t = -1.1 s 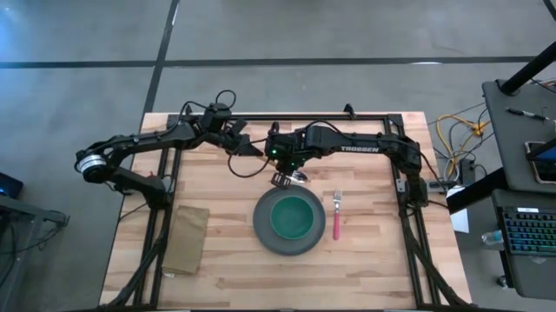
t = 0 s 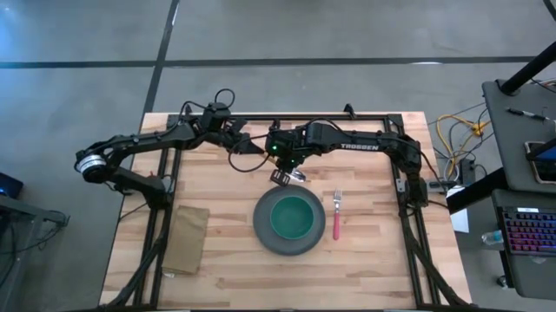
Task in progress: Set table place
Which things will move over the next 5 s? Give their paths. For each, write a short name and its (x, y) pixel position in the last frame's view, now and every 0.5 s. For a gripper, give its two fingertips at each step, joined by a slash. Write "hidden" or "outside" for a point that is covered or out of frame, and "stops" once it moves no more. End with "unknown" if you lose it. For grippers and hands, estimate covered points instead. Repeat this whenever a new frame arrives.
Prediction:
spoon with orange handle: (283, 166) (283, 167) (282, 167) (279, 183) (277, 205) (283, 211) stops
robot's left gripper: (262, 150)/(263, 150) (261, 152)/(262, 152) (261, 151)/(261, 151) (261, 166)/(261, 166) (259, 188)/(259, 188) (260, 189)/(263, 190) (251, 171)/(251, 173) (201, 169)/(193, 176) (181, 178)/(173, 187) (199, 186)/(192, 194) (213, 189)/(207, 196)
robot's right gripper: (279, 166)/(280, 165) (280, 166)/(280, 165) (278, 168)/(281, 163) (285, 161)/(288, 156) (289, 163)/(293, 159) (289, 167)/(293, 162) (286, 160)/(290, 155) (300, 164)/(300, 157) (335, 169)/(333, 163) (357, 179)/(354, 174) (347, 181)/(346, 177)

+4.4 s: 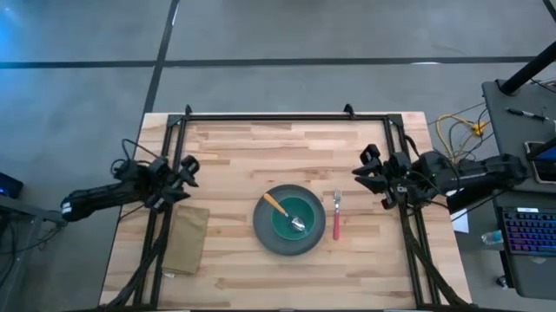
robot's left gripper: (195, 185)/(188, 193) (212, 189)/(206, 196) (216, 190)/(211, 197) stops
robot's right gripper: (354, 177)/(352, 172) (348, 177)/(347, 173) (340, 187)/(340, 184) (348, 187)/(348, 183) (353, 181)/(352, 178) stops

